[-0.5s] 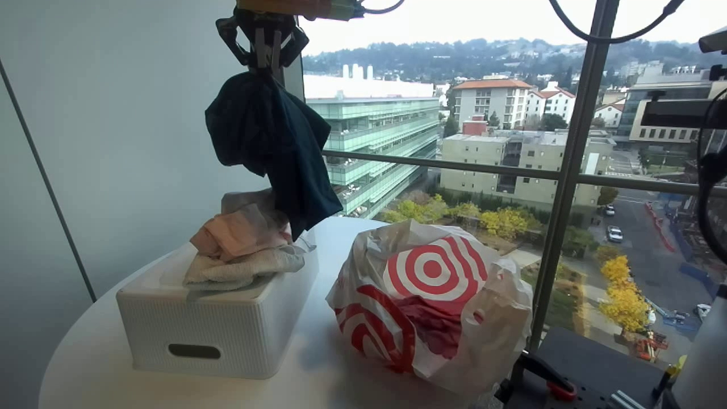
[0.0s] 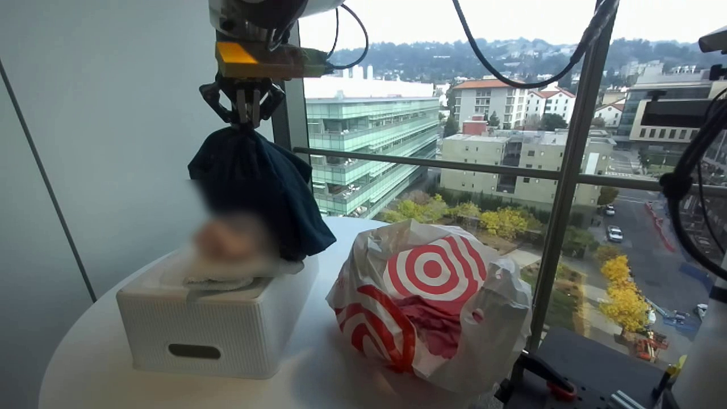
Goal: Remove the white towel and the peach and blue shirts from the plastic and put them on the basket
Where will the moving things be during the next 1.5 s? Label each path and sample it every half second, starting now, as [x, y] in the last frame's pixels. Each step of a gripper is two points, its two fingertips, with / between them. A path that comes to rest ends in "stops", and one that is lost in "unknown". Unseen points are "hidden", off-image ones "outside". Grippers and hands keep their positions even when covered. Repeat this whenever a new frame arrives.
dark blue shirt: [261, 192] [263, 233] [264, 237] [264, 240]
gripper: [249, 138]/[243, 139] [249, 199]/[244, 200] [256, 228]/[246, 231] [260, 200]/[222, 209]

